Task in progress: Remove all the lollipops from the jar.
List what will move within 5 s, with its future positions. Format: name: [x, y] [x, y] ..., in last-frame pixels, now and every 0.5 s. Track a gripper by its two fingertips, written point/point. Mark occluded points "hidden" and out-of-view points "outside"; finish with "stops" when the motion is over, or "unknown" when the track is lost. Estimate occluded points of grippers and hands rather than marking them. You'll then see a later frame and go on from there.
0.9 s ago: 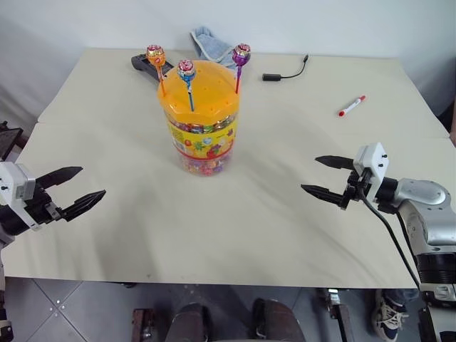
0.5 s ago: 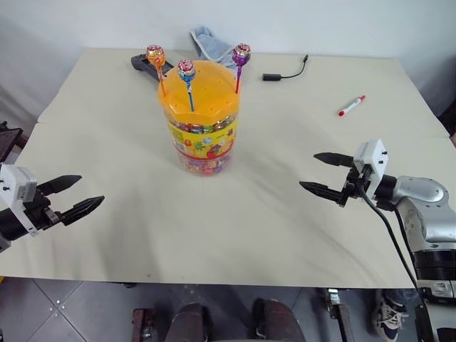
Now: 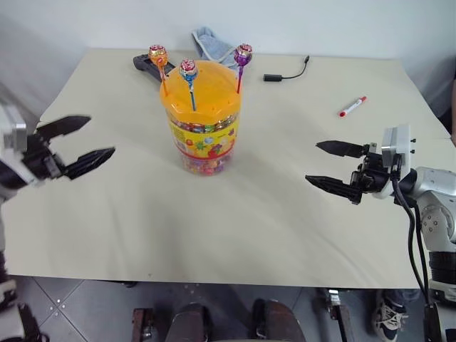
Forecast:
orange lollipop: [160, 63] [155, 63] [152, 47] [150, 32] [88, 76] [69, 194] [71, 203] hidden hidden hidden hidden
blue lollipop: [190, 77] [185, 77] [188, 77] [191, 78] [190, 78] [196, 77] [195, 77] [196, 77] [197, 76] [166, 88] [127, 102]
left gripper: [91, 118]/[115, 148] [153, 67]/[170, 101] [155, 56]/[167, 77] [158, 45]/[163, 53] [93, 86]/[96, 89] [73, 202]/[74, 203] [76, 182]/[80, 185] [136, 129]/[145, 146] [197, 76]/[211, 107] [174, 94]/[180, 110] [134, 112]/[138, 119]
right gripper: [316, 145]/[305, 177] [323, 116]/[309, 150] [330, 111]/[314, 146] [337, 106]/[319, 141] [326, 107]/[312, 141] [305, 135]/[306, 175] [308, 128]/[306, 167] [321, 119]/[315, 159] [335, 110]/[324, 150] [337, 109]/[326, 150] [337, 107]/[327, 148]

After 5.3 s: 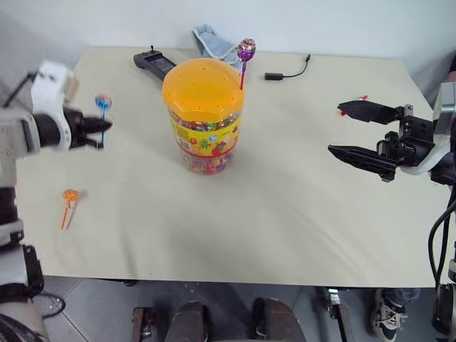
orange lollipop: [68, 202] [72, 200] [74, 199] [74, 199] [71, 201] [63, 206] [56, 211] [55, 212] [58, 210] [60, 208] [66, 203]
blue lollipop: [103, 111] [108, 173] [124, 180] [141, 168] [136, 169] [129, 171] [123, 174] [122, 174] [125, 173] [127, 172] [133, 170]
purple lollipop: [245, 57] [251, 58] [253, 58] [253, 58] [250, 57] [239, 57] [231, 57] [266, 85] [328, 134] [351, 172] [346, 179]
left gripper: [110, 123]/[113, 125] [111, 181]/[114, 183] [115, 189]/[119, 191] [116, 175]/[123, 179] [116, 139]/[133, 151] [109, 115]/[132, 144] [94, 117]/[117, 154] [94, 125]/[113, 163] [104, 136]/[115, 175] [115, 144]/[123, 180] [116, 146]/[128, 172]
right gripper: [337, 106]/[328, 148] [327, 122]/[325, 167] [321, 131]/[322, 178] [327, 117]/[325, 163] [322, 97]/[310, 135] [266, 73]/[247, 99] [223, 64]/[213, 76] [255, 93]/[251, 97] [321, 141]/[317, 143] [350, 172]/[342, 179] [355, 167]/[333, 183]

